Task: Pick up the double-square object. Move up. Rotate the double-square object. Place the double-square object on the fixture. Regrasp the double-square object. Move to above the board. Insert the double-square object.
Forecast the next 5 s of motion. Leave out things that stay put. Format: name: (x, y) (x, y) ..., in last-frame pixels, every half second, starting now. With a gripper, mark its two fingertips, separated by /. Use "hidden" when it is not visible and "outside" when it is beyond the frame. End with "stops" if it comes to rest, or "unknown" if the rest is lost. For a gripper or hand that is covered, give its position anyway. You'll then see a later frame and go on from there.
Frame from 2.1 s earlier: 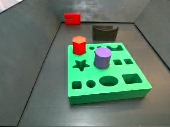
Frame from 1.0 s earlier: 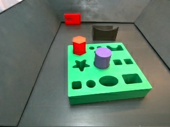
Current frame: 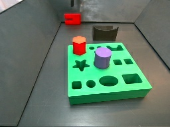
red double-square block: (73, 19) (73, 19) (73, 19) (73, 19) (72, 20) (72, 21) (72, 22) (72, 18) (72, 13) (72, 10) (72, 8)
gripper: (81, 11)/(73, 7) (79, 21)/(74, 16) (78, 23)/(75, 18) (77, 25)/(76, 20) (77, 29)/(76, 24) (75, 28)/(75, 25) (75, 28)/(75, 26) (75, 27)/(75, 24) (76, 20)/(75, 18) (76, 17)/(76, 14) (75, 17)/(77, 14)

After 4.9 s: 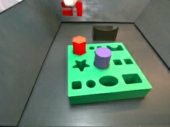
red double-square block: (72, 8) (73, 8) (74, 8) (75, 8) (75, 8) (75, 14) (75, 22) (76, 26) stops
gripper: (76, 17)/(77, 14) (74, 16)/(78, 14) (74, 16)/(79, 14) (73, 16)/(80, 15) (73, 15)/(80, 15) (73, 20)/(79, 20) (73, 29)/(80, 29) (70, 33)/(84, 32) (70, 25)/(84, 25) (69, 16)/(84, 15) (69, 18)/(83, 16)

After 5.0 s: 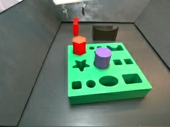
gripper: (69, 18)/(83, 16) (70, 19)/(82, 15) (72, 20)/(80, 15) (75, 20)/(77, 14) (78, 20)/(75, 15) (80, 19)/(72, 15) (82, 19)/(70, 16) (83, 18)/(69, 17) (84, 17)/(69, 17) (83, 25)/(69, 25) (83, 31)/(69, 31)

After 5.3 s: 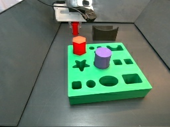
red double-square block: (75, 26) (75, 21) (75, 13) (74, 3) (74, 0) hidden hidden hidden (106, 0) (107, 0) (107, 6)
gripper: (80, 33)/(72, 33) (80, 27)/(73, 27) (80, 20)/(73, 20) (80, 10)/(73, 10) outside outside outside outside (113, 3)/(105, 4) (113, 3)/(104, 4) (112, 9)/(104, 9)

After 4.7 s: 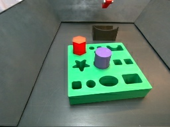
red double-square block: (107, 0) (106, 10) (105, 23) stops
gripper: (113, 3)/(105, 4) (111, 16)/(103, 16) (110, 29)/(103, 29) (110, 29)/(103, 29) (116, 26)/(100, 26) (119, 12)/(101, 12) (122, 1)/outside (122, 1)/outside (121, 1)/outside outside outside

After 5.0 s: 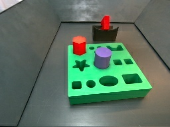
red double-square block: (105, 24) (105, 24) (105, 24) (105, 24) (105, 24) (105, 24) (105, 22) (105, 12) (105, 3) (105, 0) hidden
gripper: outside outside outside (114, 12)/(97, 12) (112, 22)/(97, 23) (112, 28)/(97, 28) (107, 30)/(100, 30) (108, 20)/(101, 20) (109, 8)/(101, 8) outside outside

